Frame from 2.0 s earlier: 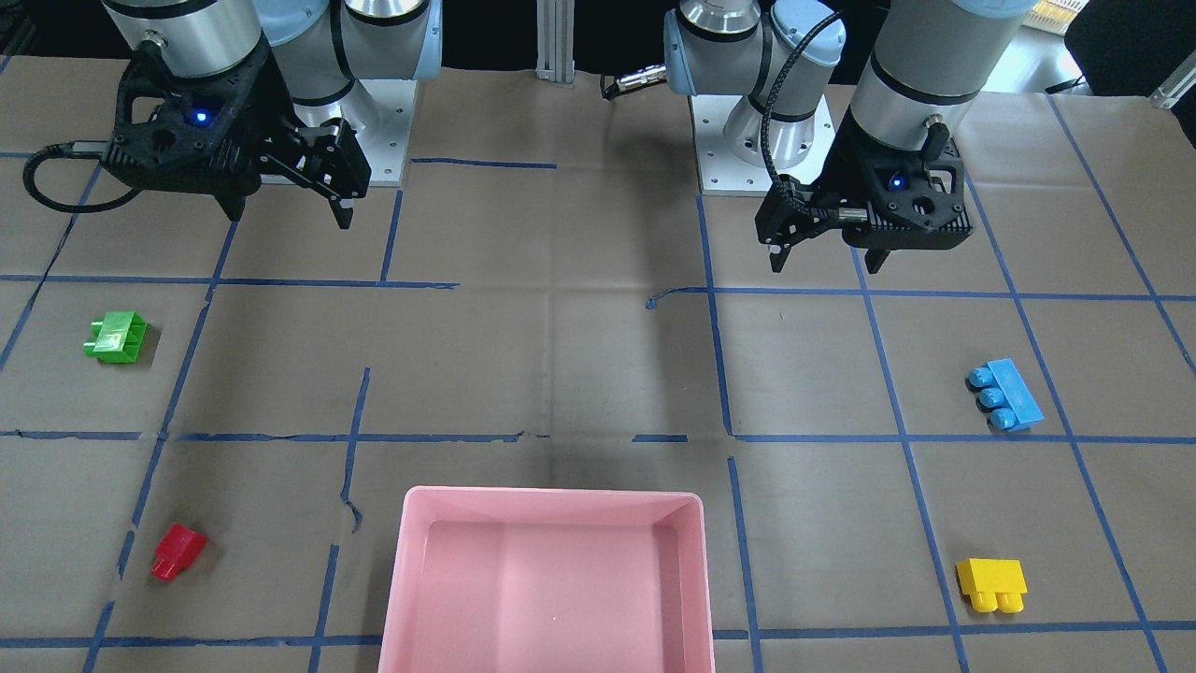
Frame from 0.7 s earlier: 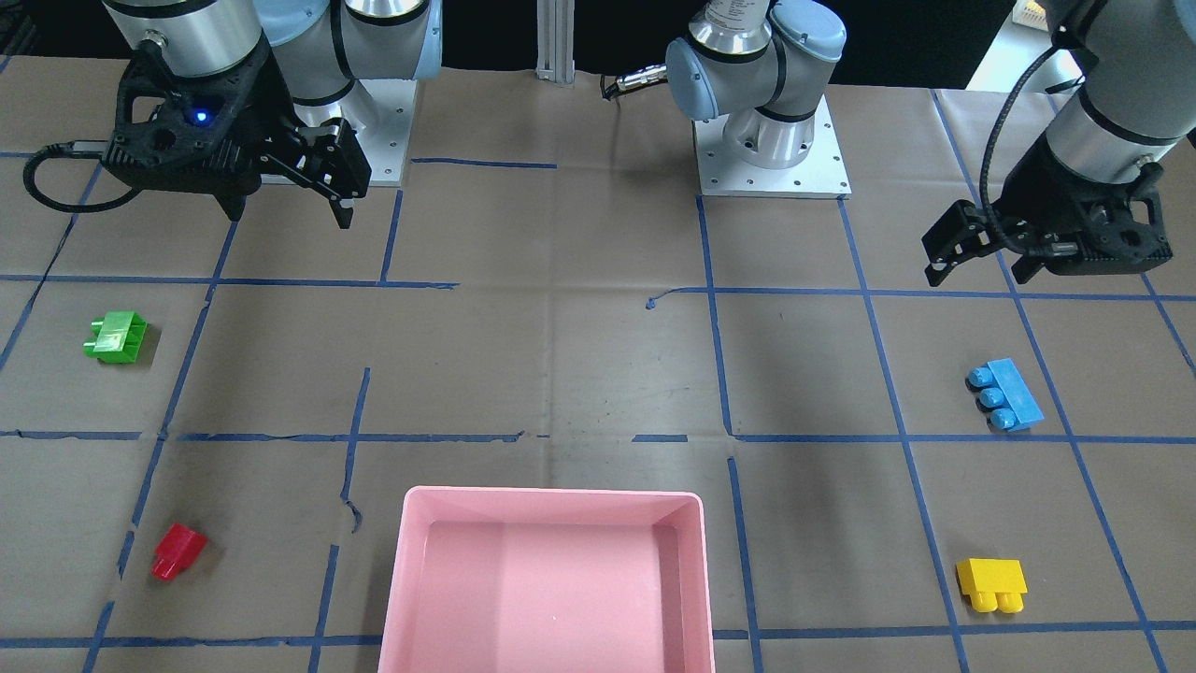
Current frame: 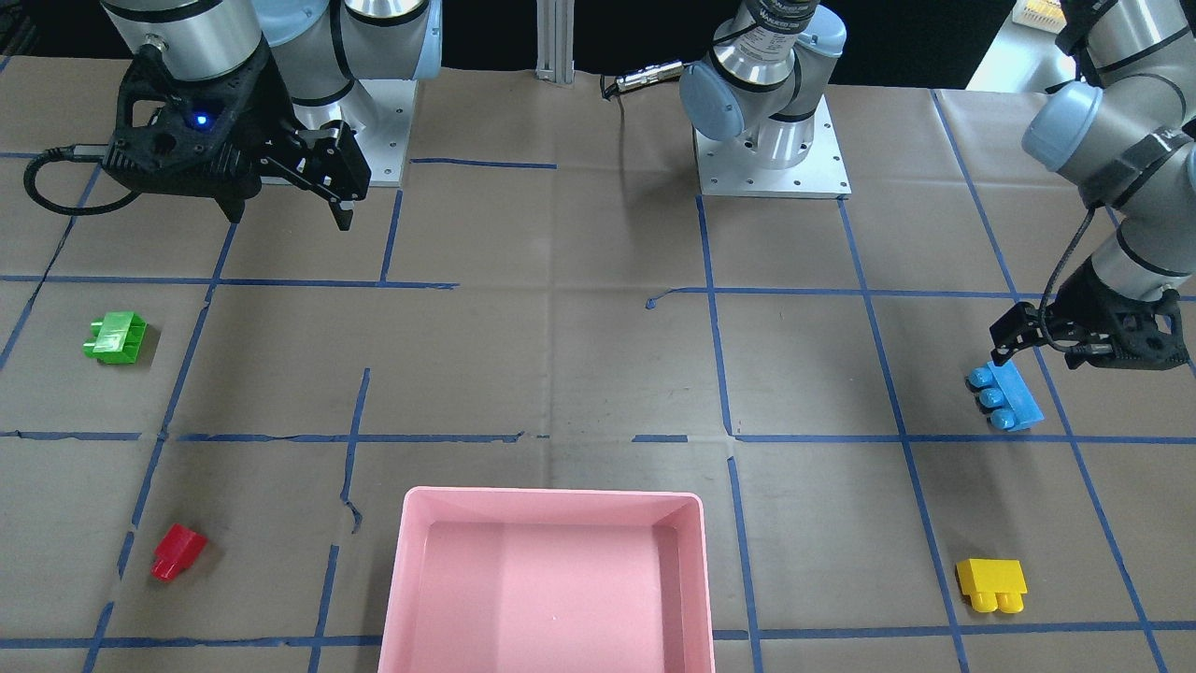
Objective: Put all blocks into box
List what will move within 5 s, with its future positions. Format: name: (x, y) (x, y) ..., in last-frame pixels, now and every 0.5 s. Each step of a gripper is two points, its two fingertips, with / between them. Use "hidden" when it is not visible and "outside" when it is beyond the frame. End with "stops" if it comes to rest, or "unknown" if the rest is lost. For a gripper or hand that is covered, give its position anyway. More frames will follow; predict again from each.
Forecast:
blue block: (1005, 394) (1008, 398) (1014, 403) (1028, 410) (980, 461) (897, 535) (814, 609) (756, 627) (700, 641) (644, 655) (639, 656)
robot's left gripper: (1060, 364)/(993, 362) (1041, 404)/(979, 398) (1029, 406)/(977, 402) (1030, 408)/(989, 405) (1042, 420)/(997, 414) (994, 483)/(942, 475) (832, 595)/(771, 584) (693, 644)/(634, 633) (707, 615)/(620, 599) (821, 605)/(728, 582) (981, 580)/(897, 530)

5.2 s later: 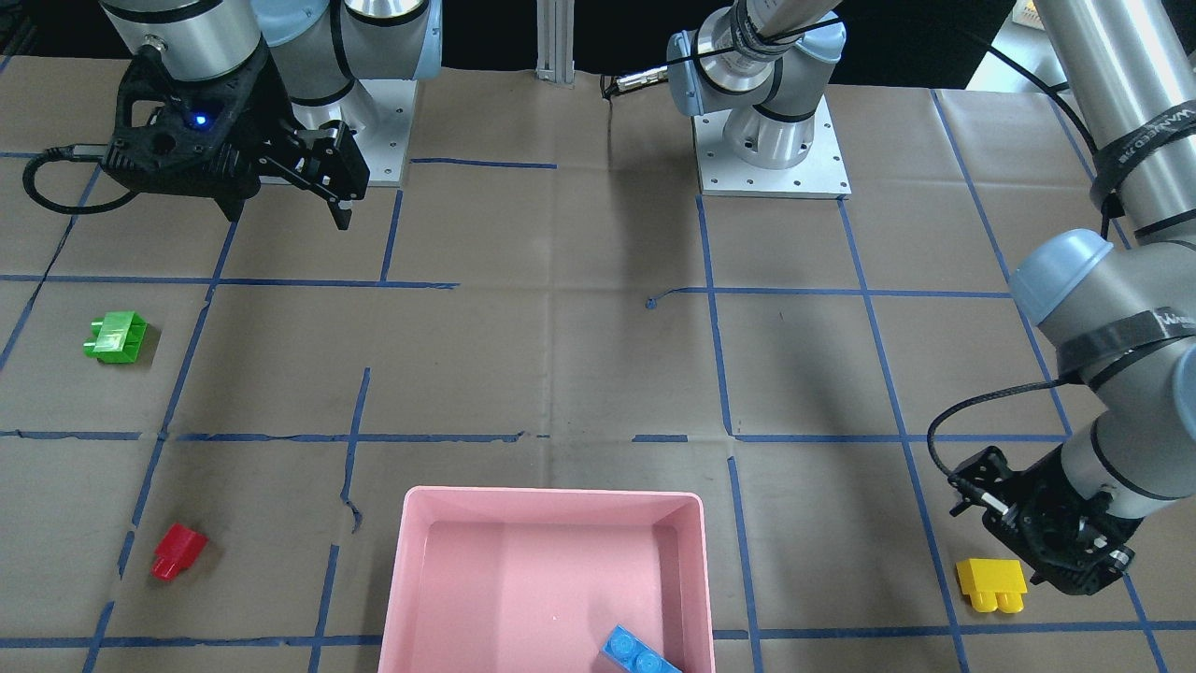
yellow block: (992, 585) (992, 585) (992, 585) (992, 585) (988, 584) (984, 582) (919, 579) (816, 576) (753, 582) (693, 589) (648, 594)
robot's left gripper: (1024, 575)/(949, 514) (1033, 600)/(985, 527) (1026, 606)/(987, 534) (1020, 608)/(983, 538) (1011, 610)/(978, 547) (1001, 605)/(976, 560) (974, 595)/(944, 549) (856, 581)/(814, 542) (724, 578)/(679, 549) (697, 565)/(638, 527) (734, 472)/(654, 428)

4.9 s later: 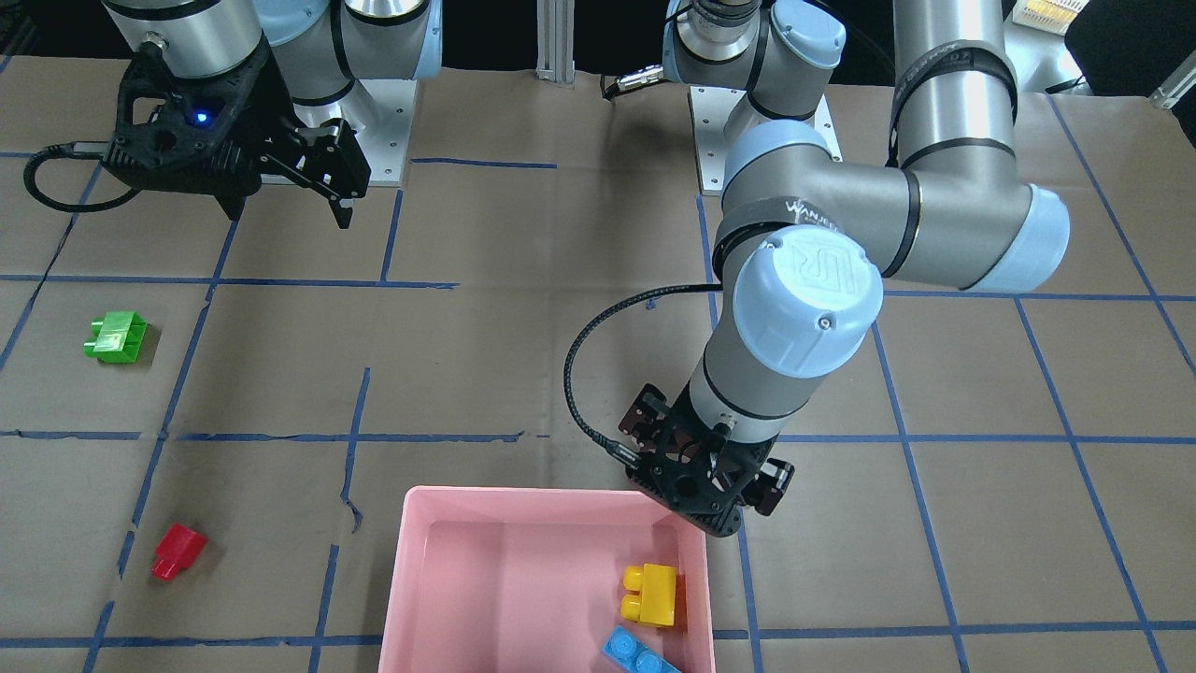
robot's left gripper: (723, 503)/(646, 457) (773, 385)/(682, 355) (825, 297)/(730, 282) (859, 238)/(768, 230) (858, 232)/(768, 226) (861, 231)/(772, 232) stops

